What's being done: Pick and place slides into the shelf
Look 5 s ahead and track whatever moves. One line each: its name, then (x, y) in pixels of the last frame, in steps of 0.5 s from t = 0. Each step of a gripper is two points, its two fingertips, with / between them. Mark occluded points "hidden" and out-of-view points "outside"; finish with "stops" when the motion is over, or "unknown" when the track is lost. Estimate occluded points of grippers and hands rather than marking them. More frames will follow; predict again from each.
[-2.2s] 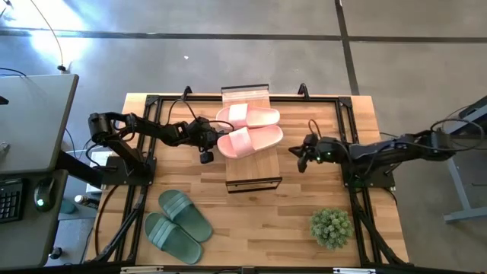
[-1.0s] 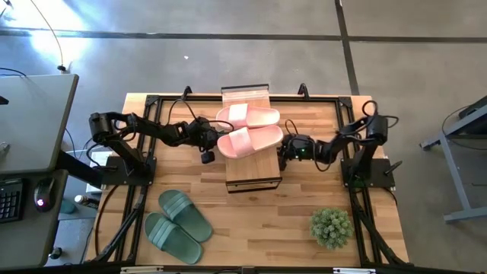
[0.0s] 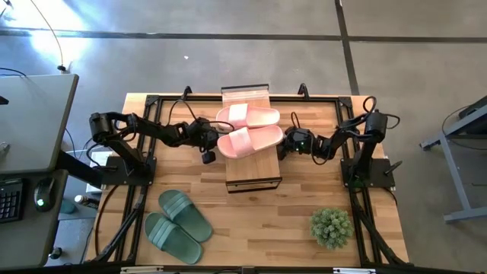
robot's left gripper: (220, 144)/(220, 144) (218, 139)/(218, 139) (219, 142)/(219, 142) (224, 157)/(224, 157) (225, 155)/(225, 155) (225, 155)/(225, 155) (230, 155)/(230, 155) (227, 150)/(227, 150) (225, 147)/(225, 147) (223, 146)/(223, 146) (215, 146)/(215, 146)
robot's right gripper: (274, 140)/(274, 140) (273, 143)/(273, 143) (272, 145)/(272, 145) (272, 145)/(272, 145) (269, 145)/(269, 145) (270, 144)/(270, 144) (268, 143)/(268, 143) (266, 144)/(266, 144) (266, 144)/(266, 144) (268, 145)/(268, 145) (283, 149)/(283, 149)

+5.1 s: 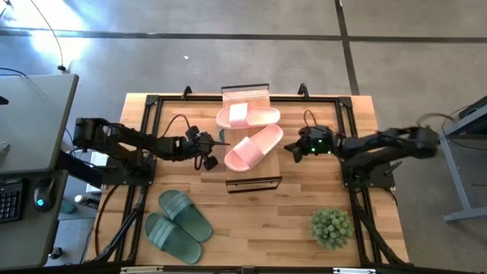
pink slide sandal: (253, 149) (253, 149) (253, 149) (253, 149) (253, 149) (253, 149) (254, 145) (253, 142) (250, 142) (249, 138) (251, 137)
robot's right gripper: (284, 147)/(284, 147) (300, 124)/(300, 124) (281, 136)/(283, 134) (262, 144)/(264, 142) (254, 149)/(256, 147) (254, 149)/(255, 149) (252, 143)/(252, 143) (248, 142)/(248, 142) (247, 140)/(247, 140) (246, 135)/(246, 135) (248, 134)/(248, 134)

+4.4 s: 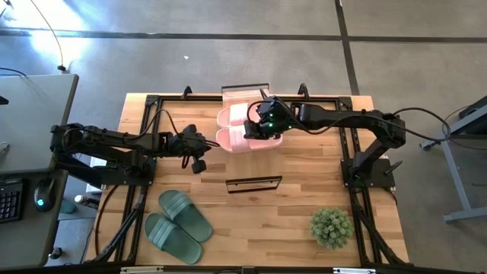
robot's left gripper: (211, 149)/(211, 149) (211, 149)/(211, 149) (211, 149)/(211, 149) (211, 149)/(211, 149) (212, 156)/(212, 156) (196, 176)/(196, 176) (182, 185)/(182, 185) (174, 206)/(174, 206) (179, 214)/(179, 219) (179, 211)/(181, 220) (179, 205)/(180, 211)
robot's right gripper: (246, 136)/(246, 136) (248, 134)/(248, 134) (247, 134)/(249, 134) (250, 134)/(256, 134) (263, 133)/(268, 132) (276, 143)/(279, 137) (282, 144)/(284, 135) (284, 153)/(284, 144) stops

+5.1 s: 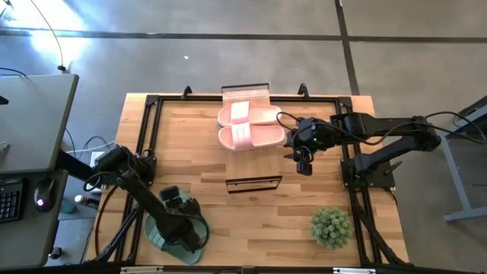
green slide sandal: (185, 213) (189, 202) (190, 174) (193, 159) (196, 157) stops
robot's left gripper: (178, 204)/(180, 209) (183, 192)/(183, 193) (181, 162)/(181, 162) (182, 148)/(182, 148) (190, 149)/(191, 149) (189, 147)/(193, 151) (192, 151)/(196, 157) (203, 186)/(202, 190) (201, 182)/(201, 182) (209, 180)/(209, 180) (218, 174)/(218, 174)

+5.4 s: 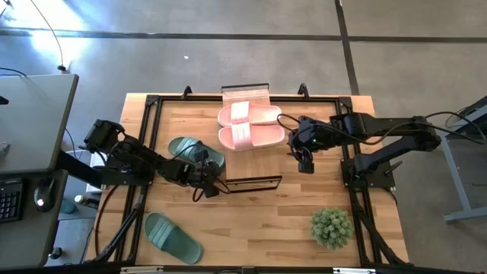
green slide sandal: (196, 153) (196, 153) (196, 153) (196, 153) (196, 153) (196, 153) (196, 153) (198, 153) (202, 155) (210, 158) (220, 161)
robot's left gripper: (220, 170)/(220, 170) (220, 178)/(220, 178) (189, 156)/(189, 156) (183, 144)/(183, 144) (185, 141)/(185, 141) (182, 145)/(183, 145) (177, 144)/(182, 146) (181, 150)/(185, 151) (185, 154)/(187, 155) (193, 158)/(193, 159) (201, 161)/(201, 162)

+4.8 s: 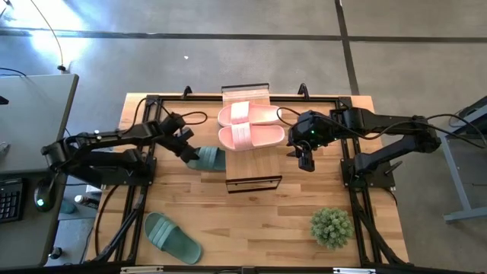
green slide sandal: (215, 159) (228, 163) (237, 164) stops
robot's left gripper: (199, 159)/(199, 159) (211, 164)/(211, 164) (222, 166)/(222, 166) (223, 163)/(223, 164) (224, 159)/(224, 160) (222, 162)/(222, 162) (222, 162)/(223, 165) (221, 166)/(221, 170) (216, 170)/(215, 174) (198, 176)/(198, 177) (204, 177)/(204, 178)
robot's right gripper: (288, 155)/(288, 147) (288, 155)/(288, 147) (288, 155)/(288, 147) (289, 152)/(290, 143) (309, 143)/(309, 137) (298, 164)/(298, 163) (288, 167)/(288, 167) (288, 166)/(288, 166) (288, 166)/(288, 166) (285, 167)/(285, 167) (283, 171)/(283, 171)

